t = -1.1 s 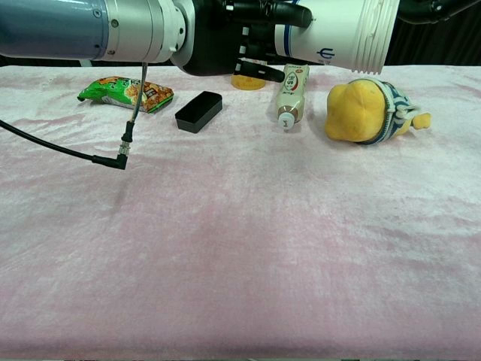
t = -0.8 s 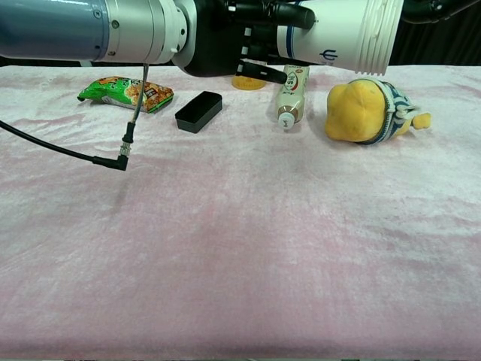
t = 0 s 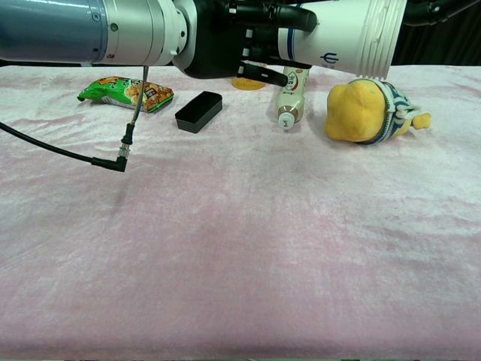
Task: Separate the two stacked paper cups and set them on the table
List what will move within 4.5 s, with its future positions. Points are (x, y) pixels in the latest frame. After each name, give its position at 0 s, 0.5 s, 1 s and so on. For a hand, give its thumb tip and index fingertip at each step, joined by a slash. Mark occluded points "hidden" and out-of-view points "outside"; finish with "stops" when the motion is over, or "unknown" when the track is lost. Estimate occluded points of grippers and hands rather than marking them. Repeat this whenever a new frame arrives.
white paper cup stack: (331, 35) (307, 27) (256, 44) (192, 96) (161, 130) (169, 156) (181, 162) stops
white paper cup stack: (349, 38) (366, 34) (416, 29) (446, 106) (457, 163) (444, 193) (438, 199) stops
left robot hand: (315, 21)/(311, 26) (291, 11)/(289, 17) (236, 29)/(232, 21) (177, 92)/(197, 64) (148, 130)/(172, 100) (141, 150)/(169, 113) (140, 148)/(174, 102) (133, 126)/(173, 72) outside outside
right robot hand: (386, 16)/(383, 0) (404, 12)/(400, 0) (460, 8)/(453, 0) (479, 82)/(479, 67) (476, 140)/(475, 128) (451, 165)/(445, 158) (437, 173)/(419, 166) (478, 126)/(455, 83) outside outside

